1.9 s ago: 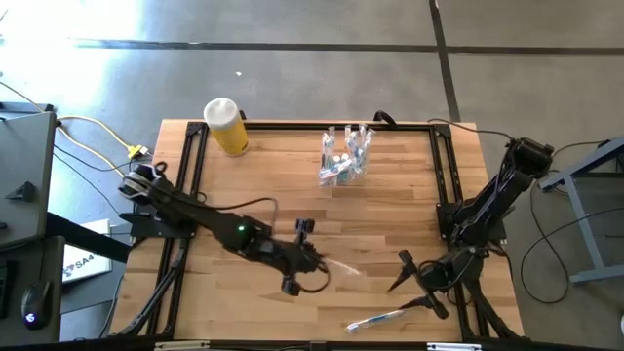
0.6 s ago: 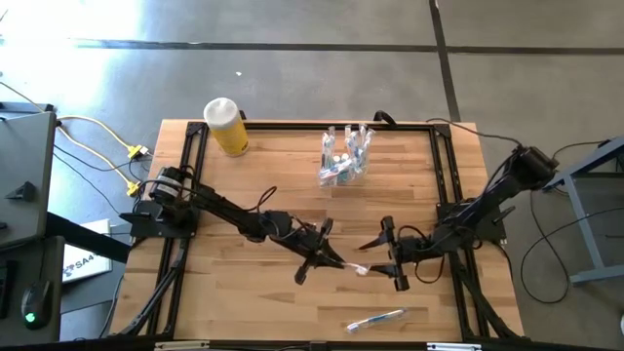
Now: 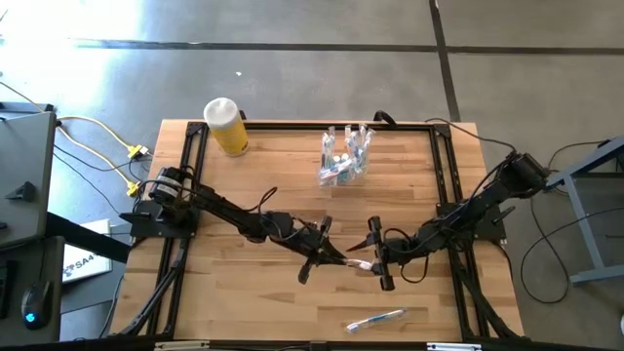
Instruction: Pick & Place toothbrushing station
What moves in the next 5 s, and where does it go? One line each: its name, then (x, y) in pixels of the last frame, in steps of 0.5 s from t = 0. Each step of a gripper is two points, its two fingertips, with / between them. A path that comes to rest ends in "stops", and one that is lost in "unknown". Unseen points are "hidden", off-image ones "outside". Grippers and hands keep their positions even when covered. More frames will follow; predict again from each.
wrapped pink toothbrush: (349, 262) (348, 257) (352, 252) (352, 244) (353, 244) (353, 243) (353, 243) (353, 244) stops
robot's left gripper: (347, 264)/(347, 264) (349, 256)/(347, 263) (348, 248)/(346, 260) (353, 246)/(351, 258) (359, 244)/(357, 259) (352, 243)/(351, 258) (354, 233)/(354, 249) (355, 226)/(356, 242) (363, 233)/(364, 249) (361, 237)/(361, 250) (361, 240)/(361, 248)
robot's right gripper: (349, 265)/(346, 252) (347, 261)/(347, 259) (351, 251)/(351, 249) (348, 243)/(349, 241) (348, 243)/(348, 242) (349, 245)/(349, 244) (348, 243)/(348, 242) (348, 245)/(348, 244) stops

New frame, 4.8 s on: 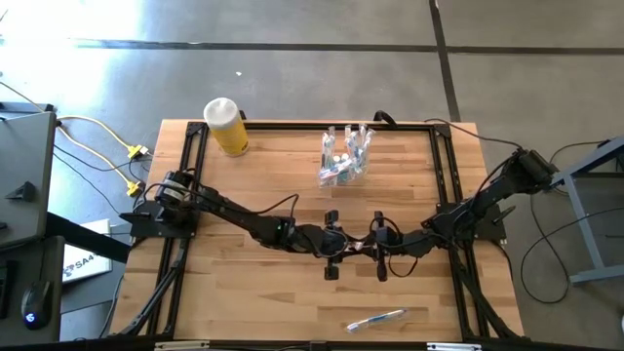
wrapped pink toothbrush: (355, 248) (355, 248) (355, 247) (349, 245) (334, 226) (323, 179) (321, 153) (323, 155) stops
robot's left gripper: (361, 240)/(361, 248) (362, 235)/(363, 249) (361, 243)/(361, 244) (360, 245)/(360, 245) (342, 231)/(342, 231) (334, 169)/(334, 169) (322, 144)/(322, 144) (322, 146)/(322, 146) (323, 155)/(323, 155) (324, 158)/(325, 160) (318, 154)/(323, 162)
robot's right gripper: (349, 249)/(349, 248) (349, 249)/(349, 248) (349, 249)/(349, 248) (350, 255)/(350, 241) (349, 247)/(353, 228) stops

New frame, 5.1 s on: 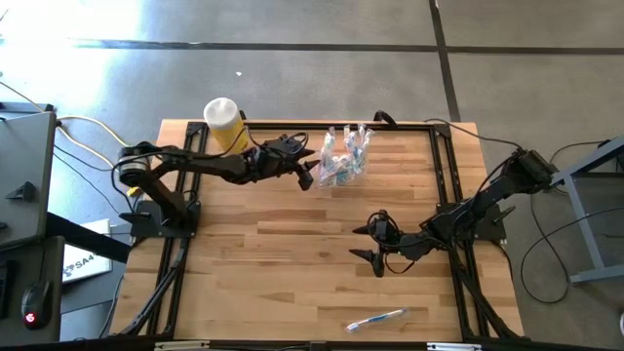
wrapped blue toothbrush: (376, 319) (376, 319) (376, 319) (376, 319) (376, 319) (375, 317) (373, 313) (369, 264) (367, 217) (369, 167) (359, 154)
robot's left gripper: (316, 153)/(321, 161) (307, 168)/(311, 177) (306, 202)/(308, 213) (304, 211)/(305, 222) (304, 234)/(305, 246) (299, 257)/(299, 270) (297, 268)/(298, 280) (301, 266)/(300, 278) (311, 234)/(311, 245) (310, 215)/(311, 225) (308, 212)/(309, 222)
robot's right gripper: (350, 250)/(353, 233) (358, 277)/(354, 259) (375, 311)/(367, 293) (372, 327)/(366, 314) (365, 333)/(361, 321) (357, 321)/(355, 310) (356, 309)/(356, 308) (352, 264)/(352, 264) (353, 219)/(353, 219) (357, 166)/(357, 166) (351, 148)/(351, 148)

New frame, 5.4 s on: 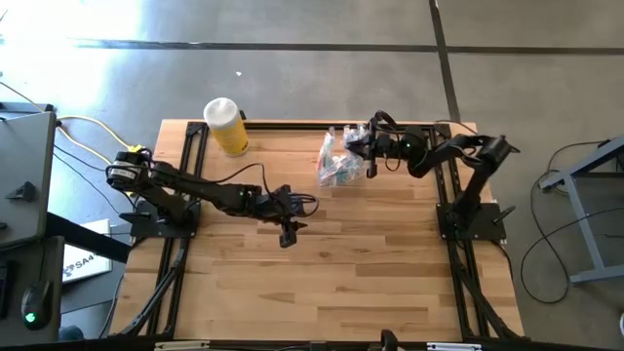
wrapped blue toothbrush: (354, 152) (356, 155) (360, 157) (364, 160) stops
robot's left gripper: (306, 214)/(307, 224) (306, 217)/(307, 227) (306, 218)/(307, 228) (306, 218)/(307, 228) (306, 218)/(307, 228) (300, 212)/(301, 223) (273, 207)/(274, 215) (260, 211)/(260, 211) (251, 211)/(251, 212) stops
robot's right gripper: (345, 145)/(345, 145) (347, 151)/(347, 150) (358, 154)/(358, 154) (358, 165)/(359, 162) (360, 168)/(363, 159) (372, 173)/(375, 164) (382, 202)/(382, 196) (391, 217)/(391, 217) (402, 226)/(402, 226) (403, 232)/(403, 232) (394, 214)/(394, 214)

